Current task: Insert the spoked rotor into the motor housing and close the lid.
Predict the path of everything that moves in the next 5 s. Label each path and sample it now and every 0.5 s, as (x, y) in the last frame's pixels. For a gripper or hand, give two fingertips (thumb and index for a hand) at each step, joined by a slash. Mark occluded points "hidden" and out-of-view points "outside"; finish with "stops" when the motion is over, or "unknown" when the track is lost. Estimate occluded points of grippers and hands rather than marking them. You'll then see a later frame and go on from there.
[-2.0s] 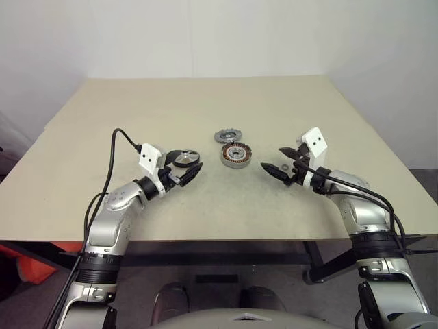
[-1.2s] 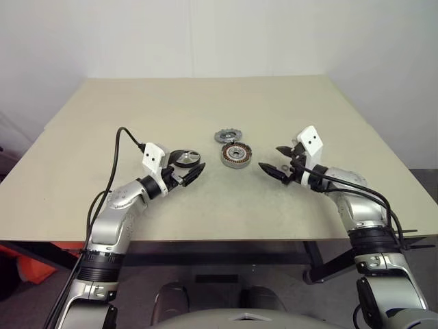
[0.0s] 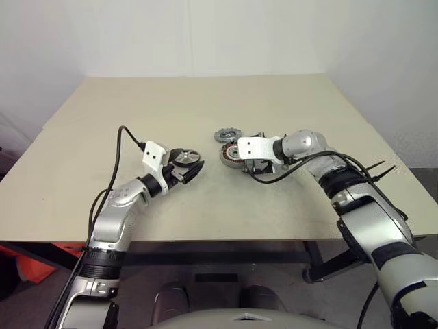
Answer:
round motor housing with copper coils: (236, 155) (236, 155) (240, 149) (242, 152) (244, 156) (246, 175) stops
gray notched motor lid: (228, 136) (228, 136) (246, 123) (248, 130) (242, 136) (245, 151) stops
right gripper: (240, 164)/(244, 145) (233, 165)/(237, 145) (238, 158)/(241, 147) (243, 163)/(244, 149) (248, 169)/(247, 152) (253, 188)/(252, 171) (252, 180)/(246, 164) (280, 158)/(287, 152) (279, 166)/(289, 161) (276, 167)/(288, 162) (277, 167)/(285, 164)

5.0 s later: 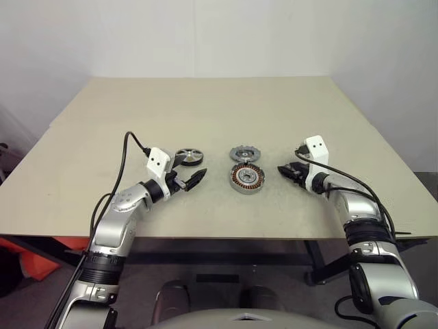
small metal bearing: (283, 167) (268, 165) (243, 169) (246, 176) (246, 176) (246, 176) (246, 176) (246, 176) (246, 176) (248, 176) (250, 177)
left gripper: (187, 155)/(207, 169) (187, 154)/(207, 167) (186, 154)/(206, 167) (185, 155)/(206, 168) (185, 156)/(205, 169) (185, 156)/(205, 169) (184, 156)/(205, 169) (184, 156)/(204, 169) (170, 152)/(191, 160) (178, 154)/(183, 158) (188, 143)/(194, 147)
right gripper: (277, 167)/(285, 164) (265, 165)/(271, 162) (241, 169)/(245, 165) (242, 178)/(248, 173) (244, 177)/(248, 172) (243, 179)/(250, 171) (244, 173)/(250, 167) (242, 178)/(246, 173) (246, 164)/(251, 160) stops

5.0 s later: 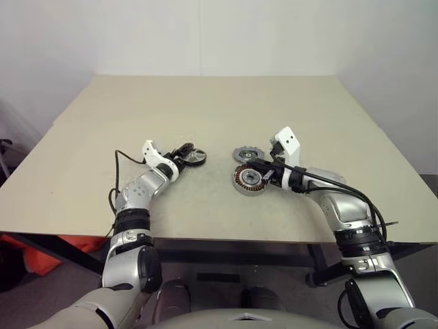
spoked rotor: (193, 158) (196, 157) (218, 164) (244, 173) (261, 176) (259, 174) (260, 175) (262, 175) (259, 175) (255, 175) (250, 174)
left gripper: (188, 143)/(194, 147) (188, 147)/(192, 152) (210, 153)/(214, 158) (237, 160)/(240, 165) (253, 163)/(256, 167) (252, 160)/(254, 164) (246, 156)/(249, 160) (227, 156)/(231, 157) (211, 162)/(220, 165) (207, 160)/(216, 164) (205, 161)/(214, 164)
right gripper: (246, 162)/(251, 159) (246, 162)/(251, 158) (261, 164)/(267, 161) (281, 167)/(287, 163) (294, 169)/(300, 166) (293, 169)/(299, 165) (289, 166)/(295, 163) (272, 167)/(278, 165) (268, 173)/(273, 170) (260, 172)/(266, 169) (255, 171)/(261, 168)

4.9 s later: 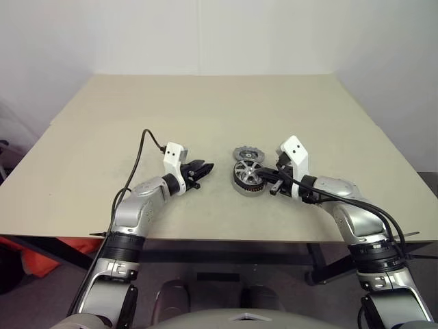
round motor housing with copper coils: (249, 180) (249, 180) (251, 180) (251, 180) (251, 180) (250, 180) (250, 180) (249, 180) (249, 179) (245, 173) (234, 162)
spoked rotor: (249, 174) (251, 175) (252, 178) (252, 178) (251, 178) (251, 178) (251, 178) (249, 177) (250, 176) (247, 170) (236, 160)
left gripper: (205, 160)/(214, 164) (205, 161)/(214, 165) (206, 163)/(215, 166) (205, 164)/(214, 168) (203, 164)/(212, 167) (203, 166)/(212, 171) (205, 170)/(213, 175) (206, 174)/(215, 181) (208, 174)/(215, 183) (206, 174)/(214, 183) (201, 175)/(210, 183)
right gripper: (254, 171)/(259, 169) (261, 171)/(266, 168) (249, 166)/(255, 163) (249, 172)/(256, 164) (246, 177)/(254, 168) (254, 177)/(260, 167) (267, 175)/(269, 163) (280, 182)/(278, 167) (268, 186)/(266, 171) (256, 183)/(255, 167) (238, 173)/(241, 157)

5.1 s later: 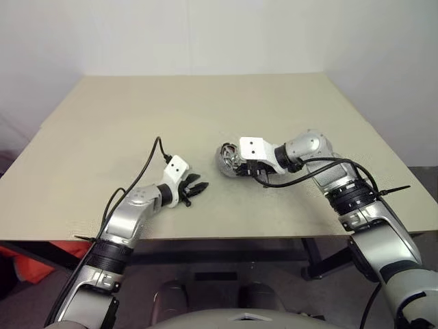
round motor housing with copper coils: (232, 160) (228, 168) (221, 173) (217, 176) (219, 176) (224, 165) (233, 148) (235, 141) stops
gray notched motor lid: hidden hidden hidden (251, 175) (253, 171) (253, 158) (254, 137) (253, 129) stops
spoked rotor: (234, 158) (229, 165) (222, 171) (217, 174) (219, 173) (224, 162) (233, 145) (235, 138) stops
right gripper: (234, 171)/(238, 155) (228, 169)/(232, 155) (220, 162)/(226, 151) (222, 154)/(230, 145) (227, 156)/(236, 147) (227, 156)/(236, 147) (226, 158)/(235, 149) (232, 161)/(242, 145) (228, 156)/(232, 135) (225, 154)/(229, 134) (229, 148)/(232, 135)
human hand: outside outside outside (249, 136)/(242, 130) (222, 156)/(214, 155) (256, 144)/(245, 141) (324, 113)/(316, 104) outside outside outside outside

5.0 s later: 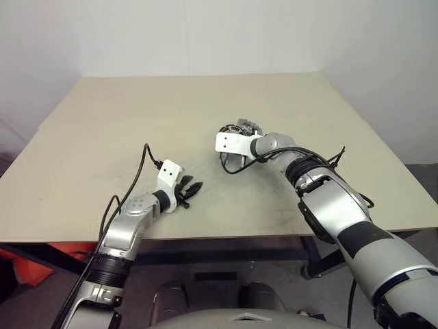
round motor housing with copper coils: (233, 138) (236, 138) (237, 150) (237, 153) (237, 153) (237, 153) (241, 150) (237, 153) (218, 160) stops
gray notched motor lid: (250, 127) (254, 127) (259, 138) (259, 141) (259, 141) (260, 141) (272, 146) (267, 160) (249, 174) stops
spoked rotor: (233, 136) (237, 136) (237, 147) (237, 150) (237, 150) (237, 150) (242, 147) (238, 149) (218, 158) stops
right gripper: (229, 148)/(232, 135) (230, 149)/(235, 136) (238, 157)/(245, 143) (230, 168)/(239, 153) (244, 166)/(246, 147) (240, 165)/(243, 147) (240, 160)/(244, 146) (237, 160)/(242, 146) (223, 166)/(230, 152) (214, 164)/(222, 150) (229, 182)/(236, 169)

